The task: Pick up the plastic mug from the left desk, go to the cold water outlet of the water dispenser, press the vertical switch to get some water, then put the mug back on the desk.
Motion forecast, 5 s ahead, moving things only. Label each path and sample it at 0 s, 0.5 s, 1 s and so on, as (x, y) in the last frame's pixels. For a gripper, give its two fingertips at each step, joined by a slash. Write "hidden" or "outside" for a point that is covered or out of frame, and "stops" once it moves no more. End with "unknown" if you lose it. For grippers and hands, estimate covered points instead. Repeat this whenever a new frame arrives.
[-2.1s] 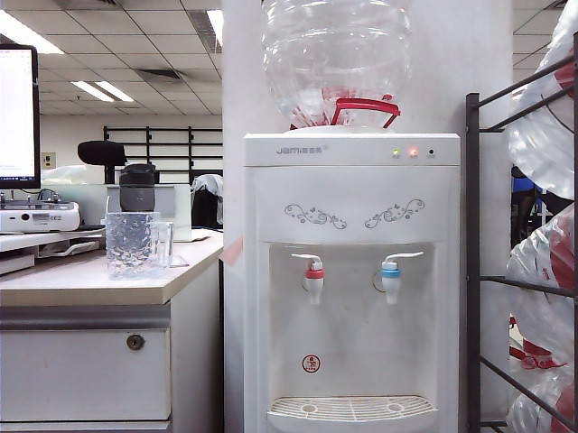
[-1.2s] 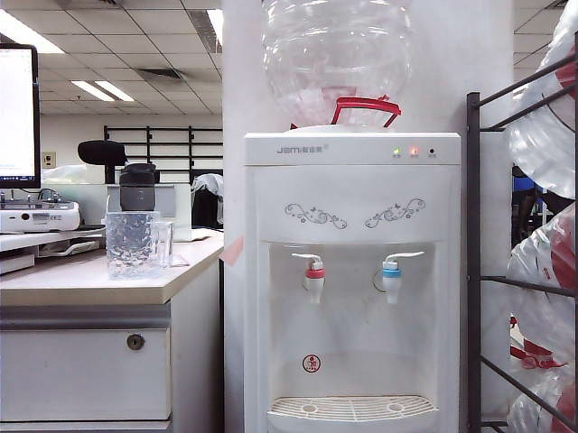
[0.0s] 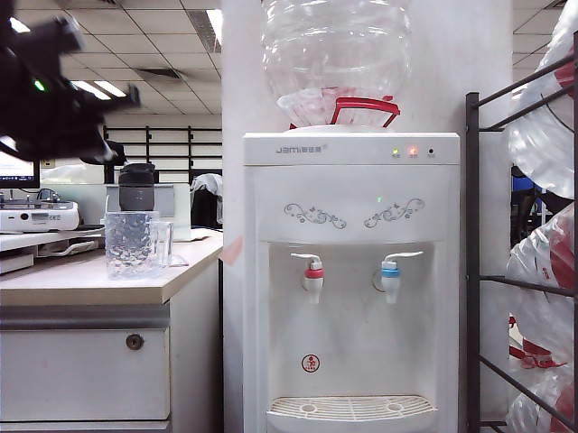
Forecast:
clear plastic mug: (137, 245) (137, 245) (137, 245) (140, 245) (141, 245) (141, 245) (141, 244) (172, 227) (250, 184) (329, 142) (389, 296)
robot's left gripper: (105, 152)/(109, 151) (113, 187)/(151, 176) (152, 221)/(196, 208) (169, 231)/(210, 220) (163, 237)/(205, 228) (168, 239)/(209, 230) (179, 235)/(184, 235) (182, 223)/(186, 223) (227, 91)/(229, 88) (340, 88)/(341, 83) (421, 270)/(424, 268)

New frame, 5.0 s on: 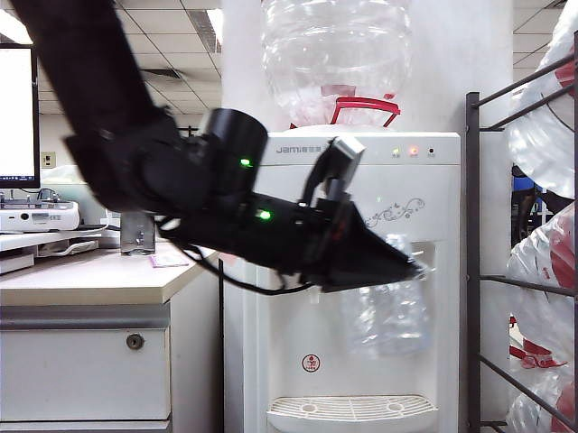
clear plastic mug: (387, 296) (410, 298) (412, 318) (405, 328) (402, 328) (404, 322) stops
robot's left gripper: (418, 252)/(420, 249) (444, 271)/(446, 268) (452, 295)/(456, 293) (439, 312)/(443, 310) (441, 316)/(445, 314) (436, 314)/(439, 314) (441, 309)/(444, 308) (443, 310)/(446, 309) stops
robot's right gripper: outside outside outside outside outside outside (530, 81)/(531, 82) (462, 154)/(463, 155) (453, 184)/(454, 185) (429, 196)/(430, 197) (421, 223)/(422, 224)

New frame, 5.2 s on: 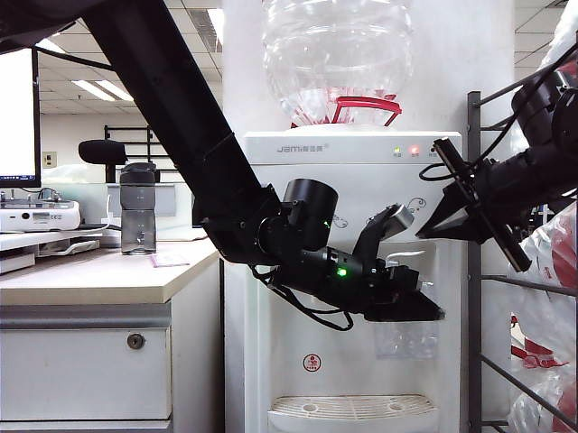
robot's right gripper: (420, 231)/(421, 232) (419, 243)/(420, 244) (409, 254)/(410, 255) (410, 256)/(411, 257) (411, 259)/(412, 260) (412, 262)/(413, 263) (414, 265)/(415, 266) (428, 302)/(429, 303) (426, 291)/(427, 292) (425, 258)/(426, 259) (420, 243)/(421, 244)

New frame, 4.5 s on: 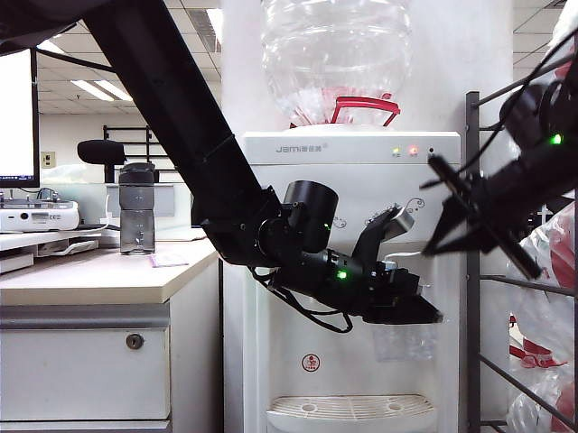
robot's right gripper: (425, 256)/(426, 257) (420, 241)/(421, 242) (416, 234)/(417, 235) (416, 251)/(417, 252) (415, 254)/(416, 255) (408, 257)/(409, 258) (408, 258)/(409, 259) (408, 260)/(409, 261) (409, 261)/(410, 262) (405, 264)/(406, 265) (404, 283)/(405, 284)

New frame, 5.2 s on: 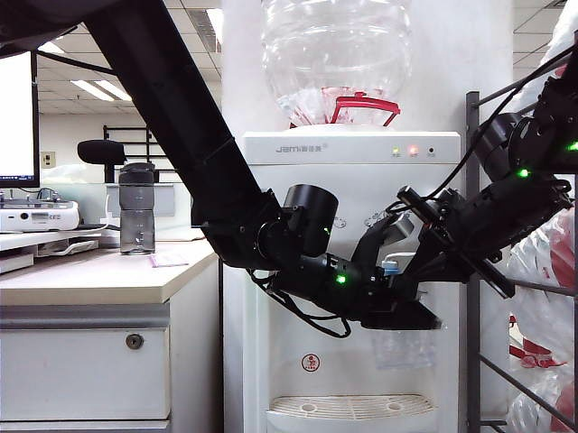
robot's right gripper: (404, 281)/(405, 282) (409, 245)/(410, 246) (414, 231)/(415, 232) (413, 235)/(414, 236) (412, 250)/(413, 250) (411, 256)/(412, 256) (410, 257)/(411, 257) (408, 257)/(409, 257) (416, 274)/(417, 274) (418, 248)/(419, 248) (421, 236)/(422, 236)

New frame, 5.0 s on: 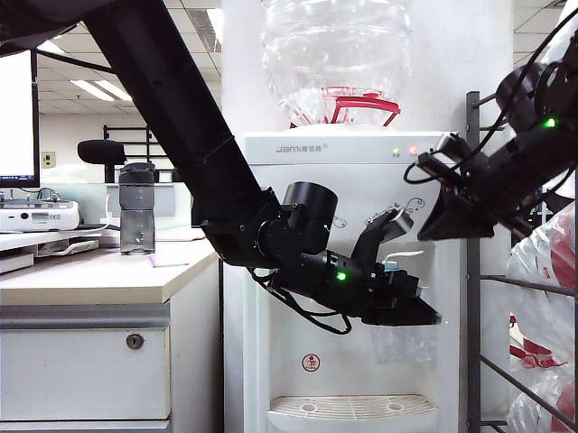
robot's right gripper: (421, 237)/(422, 237) (418, 245)/(419, 246) (413, 252)/(414, 252) (412, 256)/(413, 257) (414, 258)/(415, 258) (414, 258)/(415, 259) (416, 259)/(416, 260) (416, 263)/(417, 264) (424, 284)/(425, 284) (424, 287)/(425, 288) (431, 248)/(432, 248)

